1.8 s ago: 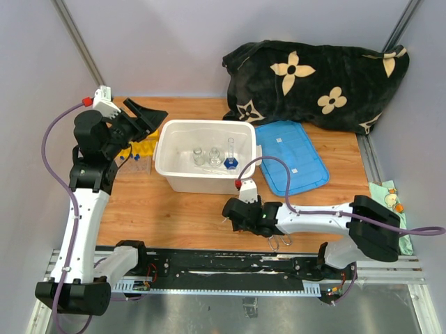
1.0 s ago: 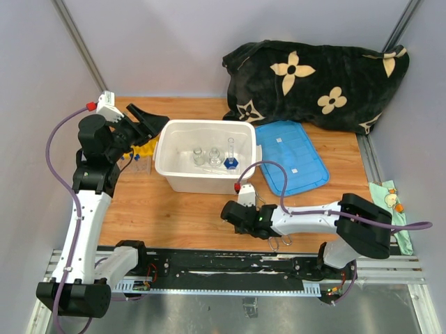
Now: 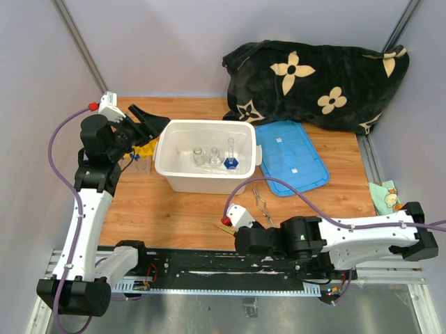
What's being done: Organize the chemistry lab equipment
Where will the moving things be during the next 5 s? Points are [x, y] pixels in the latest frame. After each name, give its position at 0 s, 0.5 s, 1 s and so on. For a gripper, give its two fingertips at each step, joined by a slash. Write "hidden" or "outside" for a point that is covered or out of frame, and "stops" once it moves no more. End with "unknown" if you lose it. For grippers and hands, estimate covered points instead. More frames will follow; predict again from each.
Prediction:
thin wooden stick with red tip: [233, 233] [244, 167] [208, 135] [197, 153] [204, 164] [209, 166] [212, 166] [215, 167] [216, 168] [214, 170] [213, 171]
robot's left gripper: [157, 125]/[168, 118] [160, 126]/[169, 117] [159, 96]/[169, 85] [155, 90]/[167, 80] [156, 89]/[168, 78] [159, 91]/[170, 80] [160, 91]/[171, 80] [160, 93]/[171, 82] [161, 93]/[172, 82] [161, 94]/[172, 83] [163, 99]/[174, 88]
robot's right gripper: [248, 243]/[248, 242] [252, 176]/[252, 176] [219, 133]/[219, 132] [209, 161]/[209, 161] [220, 171]/[220, 171] [223, 170]/[223, 170] [225, 169]/[225, 169] [225, 171]/[225, 171] [226, 172]/[226, 171] [226, 174]/[227, 172] [224, 161]/[227, 157]

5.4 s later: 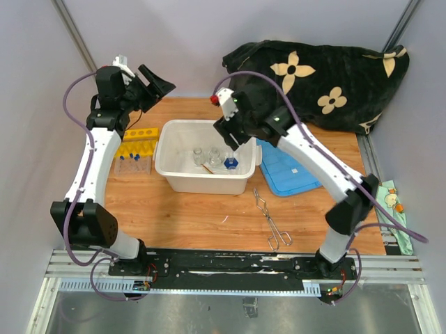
metal crucible tongs: [271, 223] [271, 223] [271, 223] [271, 223] [271, 223] [271, 223] [266, 228] [259, 235] [257, 237] [253, 239] [250, 242]
robot's left gripper: [161, 97]/[173, 85] [197, 89]/[213, 89] [223, 122]/[233, 126] [236, 205]/[245, 215] [229, 200]/[242, 210] [221, 197]/[235, 207] [211, 195]/[224, 203] [210, 196]/[225, 205] [208, 213]/[223, 222] [202, 226]/[217, 233] [202, 226]/[217, 228]
robot's right gripper: [227, 142]/[239, 130] [268, 155]/[285, 145] [283, 188]/[300, 183] [281, 233]/[295, 228] [269, 223]/[282, 217] [261, 219]/[273, 215] [251, 213]/[255, 212] [254, 223]/[257, 222] [251, 224]/[253, 223] [242, 227]/[244, 225] [243, 231]/[250, 224]

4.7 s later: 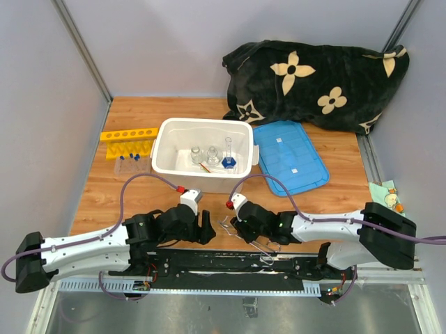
robot's left gripper: [200, 227]/[215, 232] [203, 226]/[216, 227] [217, 222]/[228, 224] [211, 224]/[221, 226] [208, 232]/[217, 233] [213, 233]/[218, 234] [209, 231]/[214, 231] [211, 230]/[216, 230] [214, 233]/[218, 233] stops
robot's right gripper: [239, 233]/[244, 227] [249, 226]/[256, 218] [255, 224]/[262, 218] [257, 223]/[263, 217] [257, 224]/[263, 218] stops

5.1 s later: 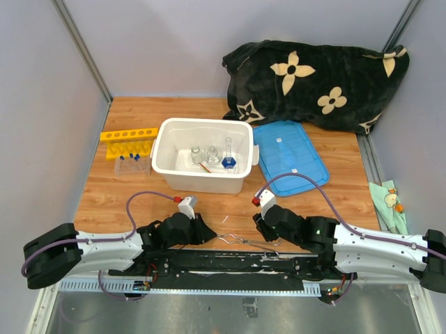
metal crucible tongs: [250, 243] [249, 241] [247, 241] [247, 240] [246, 239] [246, 239] [246, 239] [246, 230] [247, 202] [245, 161] [235, 121]
robot's left gripper: [214, 233]/[216, 233] [214, 226]/[214, 226] [210, 227]/[211, 227] [208, 224]/[209, 224] [208, 224]/[208, 224] [208, 225]/[208, 225] [208, 225]/[208, 225] [198, 217]/[217, 218] [183, 178]/[205, 176] [179, 87]/[204, 79] [163, 74]/[175, 62]
robot's right gripper: [257, 226]/[263, 221] [252, 234]/[259, 224] [247, 237]/[252, 226] [239, 241]/[243, 229] [237, 243]/[241, 232] [235, 242]/[238, 234] [236, 238]/[237, 235] [240, 238]/[241, 235] [236, 216]/[237, 213] [236, 152]/[238, 149] [230, 122]/[232, 120]

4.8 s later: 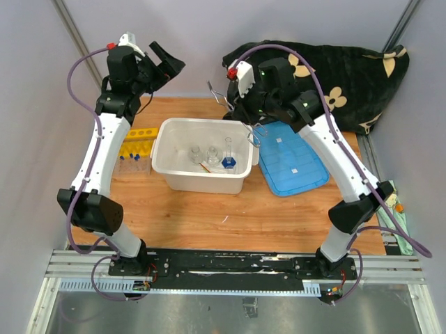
metal crucible tongs: [239, 117] [225, 130] [205, 149] [205, 155] [207, 157] [208, 163] [209, 163] [211, 163] [213, 164] [213, 165] [212, 168]
robot's left gripper: [166, 77]/[183, 63] [161, 76]/[172, 66] [163, 82]/[175, 75] [166, 90]/[178, 83] [167, 90]/[178, 83] [167, 94]/[179, 87] [168, 98]/[179, 91] stops
robot's right gripper: [232, 117]/[234, 114] [220, 131]/[222, 129] [204, 148]/[205, 145] [204, 155]/[204, 152] [205, 158]/[205, 155] [206, 165]/[207, 162] [209, 166]/[209, 164] [211, 167]/[212, 165] stops

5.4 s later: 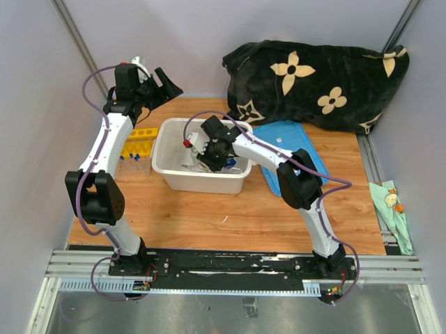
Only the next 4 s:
robot's left gripper: [167, 100]/[181, 91] [167, 100]/[181, 91] [169, 102]/[183, 92] [170, 102]/[184, 92] [179, 82]/[196, 72] [204, 76]/[208, 70] [193, 76]/[202, 70] [192, 83]/[201, 77] [191, 85]/[200, 79]
robot's right gripper: [212, 170]/[214, 167] [212, 171]/[214, 167] [212, 171]/[213, 167] [209, 158]/[211, 153] [230, 118]/[234, 112] [325, 120]/[333, 121] [315, 170]/[321, 174] [320, 184]/[324, 187] [318, 190]/[322, 193]

